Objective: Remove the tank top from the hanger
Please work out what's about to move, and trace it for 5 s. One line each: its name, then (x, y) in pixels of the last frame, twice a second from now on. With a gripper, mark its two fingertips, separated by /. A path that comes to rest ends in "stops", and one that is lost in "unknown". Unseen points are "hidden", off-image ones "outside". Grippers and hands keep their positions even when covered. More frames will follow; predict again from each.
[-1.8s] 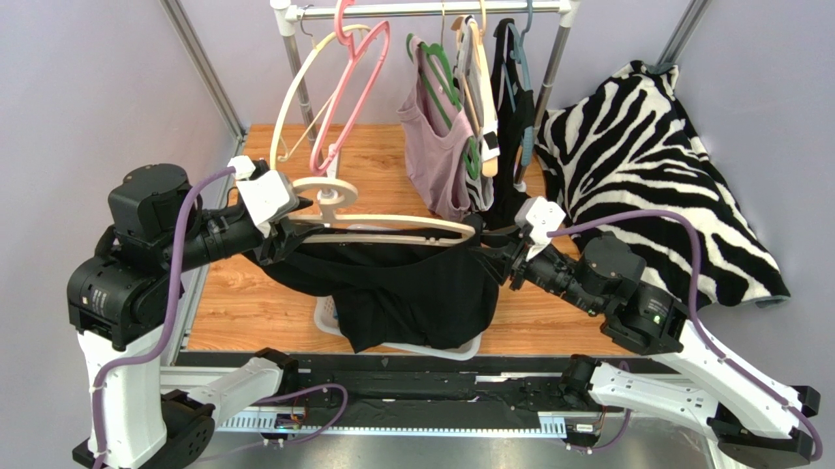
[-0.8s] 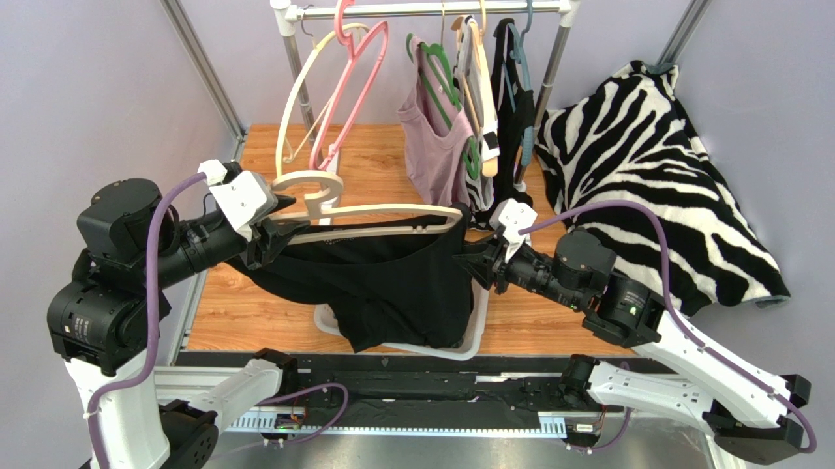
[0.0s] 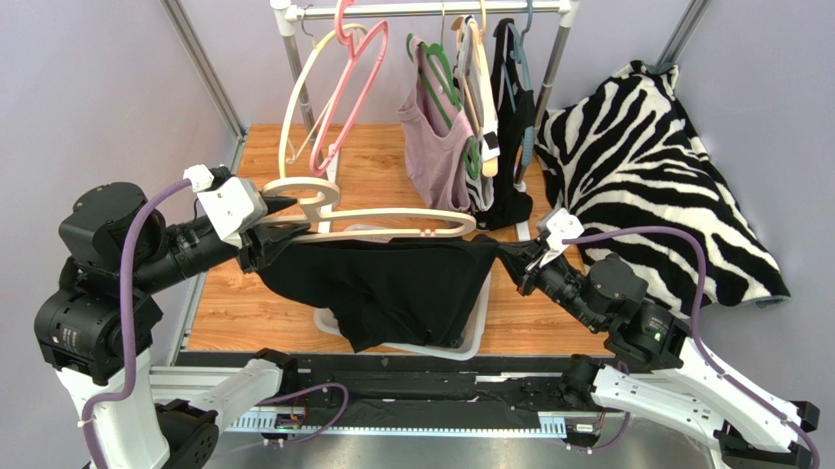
black tank top: (385, 284) (380, 281) (378, 282) (380, 284) (382, 284) (380, 275) (380, 269) (383, 267) (379, 258) (379, 246) (395, 257)
beige plastic hanger: (342, 218) (377, 204) (390, 212) (392, 231) (398, 235) (412, 225) (423, 216) (428, 212) (443, 221) (500, 216) (552, 193)
robot's left gripper: (298, 200)/(311, 223) (329, 174)/(339, 197) (366, 186)/(371, 208) (372, 205)/(373, 227) (373, 209)/(374, 232) (323, 143)/(347, 200) (278, 147)/(317, 196) (335, 180)/(339, 186) (332, 163)/(332, 163) (304, 128)/(304, 128) (361, 104)/(361, 104)
robot's right gripper: (492, 245)/(492, 245) (487, 261)/(502, 239) (492, 257)/(507, 221) (459, 265)/(468, 236) (460, 266)/(460, 265) (484, 265)/(484, 264) (498, 263)/(498, 261) (504, 265)/(505, 264) (509, 267)/(510, 266) (553, 287)/(554, 286) (597, 269)/(598, 268)

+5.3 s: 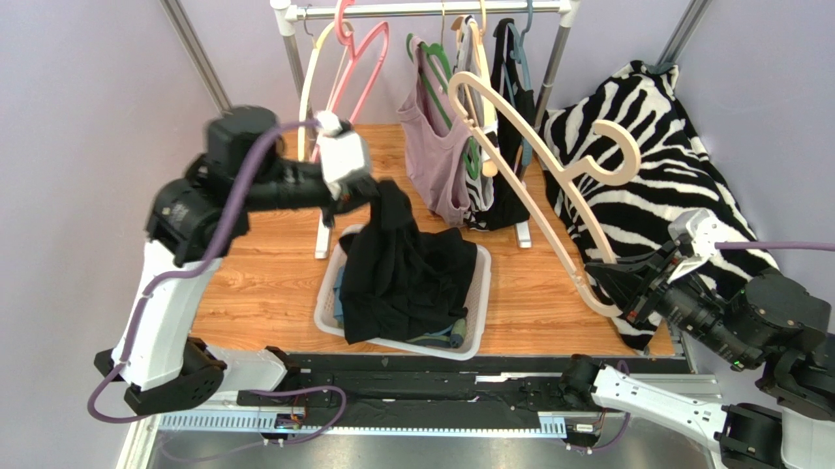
black tank top: (406, 274) (411, 282) (417, 278) (424, 269) (416, 289) (411, 292) stops
beige plastic hanger: (548, 186) (491, 184) (455, 165) (444, 124) (428, 106) (420, 92) (415, 83) (398, 72) (391, 69) (388, 70) (372, 77)
white laundry basket: (403, 292) (403, 292) (405, 290) (416, 279) (408, 297) stops
robot's left gripper: (392, 195)/(392, 195) (379, 286)/(379, 286) (370, 289)/(371, 296) (377, 265)/(381, 292) (364, 292)/(369, 329) (357, 233)/(369, 275) (335, 210)/(350, 255) (343, 223)/(356, 268) stops
robot's right gripper: (587, 263)/(588, 262) (538, 250)/(539, 249) (497, 227)/(499, 226) (477, 180)/(478, 180) (455, 157)/(457, 156) (447, 141)/(448, 141) (438, 138)/(439, 138) (424, 124)/(425, 123) (416, 122)/(417, 122) (408, 119)/(410, 118) (391, 123)/(392, 123)

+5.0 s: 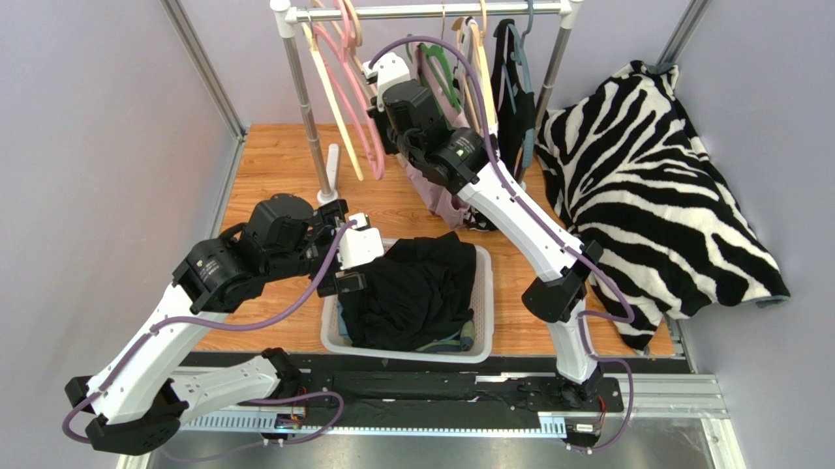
beige plastic hanger: (369, 76) (400, 88) (399, 81) (398, 84) (400, 88) (393, 91) (392, 88) (384, 85) (372, 85) (368, 87) (366, 88)
mauve tank top: (436, 146) (436, 146) (436, 146) (437, 146) (437, 145) (439, 142) (429, 140) (419, 139) (422, 134) (436, 128) (452, 125)
green hanger: (446, 102) (446, 102) (446, 102) (446, 102) (446, 101) (446, 98) (426, 99) (408, 100) (421, 90) (454, 81) (486, 79)
black and white striped tank top: (478, 128) (478, 128) (478, 128) (482, 128) (481, 128) (482, 128) (473, 128) (466, 126) (469, 125) (483, 136) (498, 156)
robot's left gripper: (345, 227)/(356, 272) (345, 213)/(360, 258) (346, 212)/(361, 257) (347, 212)/(362, 257) (347, 213)/(362, 258) (345, 213)/(360, 258) (345, 213)/(360, 258) (344, 213)/(360, 258) (343, 213)/(358, 258) (336, 210)/(353, 254) (332, 212)/(349, 257)
robot's right gripper: (390, 123)/(391, 123) (412, 125)/(449, 110) (446, 127)/(484, 116) (448, 125)/(486, 114) (444, 106)/(478, 98) (454, 131)/(470, 128) (442, 142)/(444, 141) (417, 137)/(419, 136) (432, 139)/(434, 138) (487, 126)/(489, 125) (508, 151)/(510, 149)

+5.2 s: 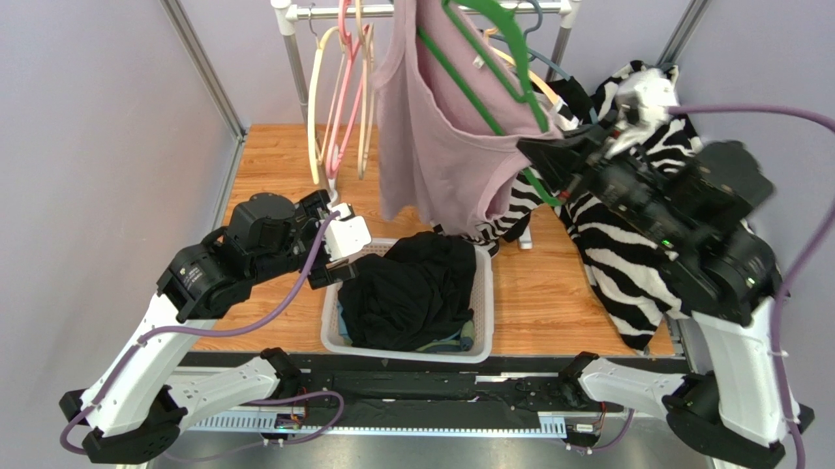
mauve tank top: (457, 124) (463, 145) (448, 204) (431, 252) (422, 273) (423, 281) (425, 276) (425, 264) (423, 257) (424, 259) (431, 261)
green hanger: (496, 78) (497, 92) (455, 160) (425, 224) (413, 252) (413, 260) (415, 250) (416, 230) (416, 219) (416, 224) (418, 230)
cream wooden hanger: (327, 96) (318, 95) (311, 92) (307, 91) (307, 91) (310, 91) (313, 93) (316, 94) (319, 94) stops
black and white striped tank top: (502, 163) hidden (485, 141) stops
robot's left gripper: (329, 214)/(347, 259) (330, 215)/(347, 260) (296, 199)/(320, 244) (306, 228)/(320, 282) (346, 235)/(349, 285) (359, 256)/(359, 260) (353, 262)/(353, 262) (342, 238)/(342, 238) (344, 237)/(344, 237) (344, 239)/(344, 239) (341, 247)/(341, 247)
robot's right gripper: (524, 139)/(526, 137) (569, 154)/(571, 152) (506, 219)/(507, 217) (492, 261)/(493, 259) (477, 272)/(478, 269) (479, 270)/(480, 268) (466, 266)/(471, 246) (510, 248)/(534, 218) (460, 261)/(481, 228) (449, 238)/(449, 237) (498, 222)/(498, 222)

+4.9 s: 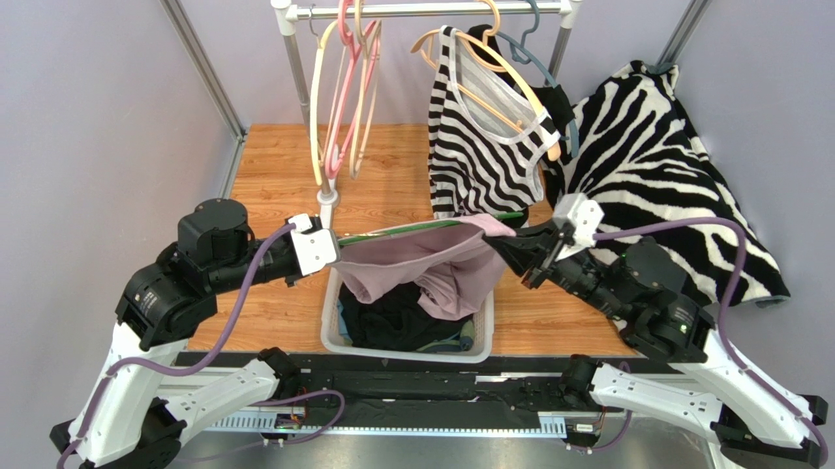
mauve tank top: (428, 262) (441, 257) (432, 263) (418, 278) (407, 287) (407, 292) (408, 290) (416, 282) (425, 284) stops
green hanger: (417, 228) (420, 236) (411, 246) (423, 239) (437, 239) (433, 258) (447, 262) (499, 278) (527, 335) (536, 337) (537, 338)
robot's left gripper: (342, 243)/(342, 243) (330, 256)/(330, 256) (324, 258)/(324, 258) (332, 244)/(332, 244) (362, 239)/(362, 239) (366, 254)/(366, 254) (364, 253)/(364, 253) (325, 217)/(336, 260) (348, 255)/(354, 286) (369, 238)/(374, 268) (377, 251)/(383, 280)
robot's right gripper: (483, 234)/(483, 234) (518, 203)/(518, 203) (502, 222)/(504, 221) (519, 271)/(546, 234) (497, 267)/(513, 223) (481, 262)/(489, 222) (469, 275)/(471, 256) (497, 268)/(497, 267) (495, 282)/(499, 273) (484, 316)/(493, 295) (468, 325)/(477, 306)

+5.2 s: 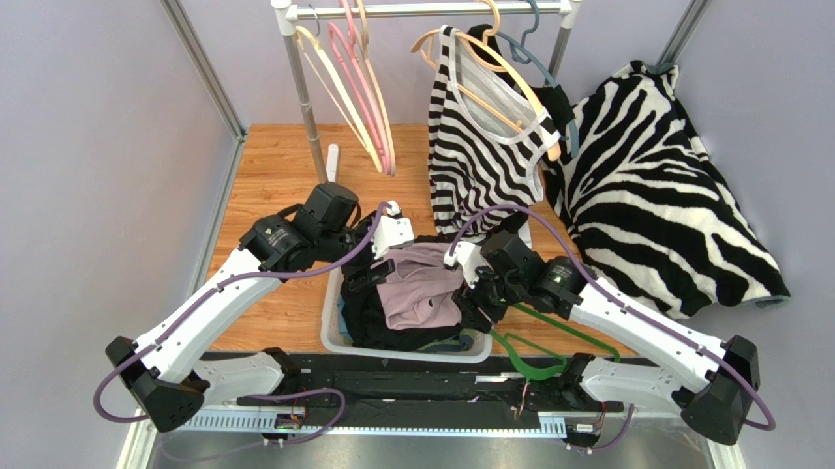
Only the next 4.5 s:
mauve tank top: (423, 285) (430, 283) (435, 282) (435, 284) (437, 285) (437, 281) (436, 260) (416, 282) (403, 301) (399, 304)
green hanger: (538, 339) (535, 327) (531, 317) (526, 316) (519, 312) (518, 309) (530, 306) (546, 266) (510, 251) (495, 241)
robot's left gripper: (379, 253)/(385, 282) (388, 251)/(395, 280) (403, 245)/(409, 281) (430, 245)/(426, 287) (446, 245)/(443, 283) (445, 272)/(444, 273) (431, 210)/(431, 210) (390, 247)/(390, 247) (376, 245)/(379, 290) (395, 238)/(396, 289)
robot's right gripper: (463, 325)/(473, 305) (463, 313)/(464, 312) (469, 296)/(470, 295) (462, 296)/(463, 294) (456, 299)/(457, 297) (457, 296)/(457, 294) (472, 304)/(472, 302) (495, 248)/(497, 245) (454, 226)/(455, 224) (492, 176)/(493, 175)

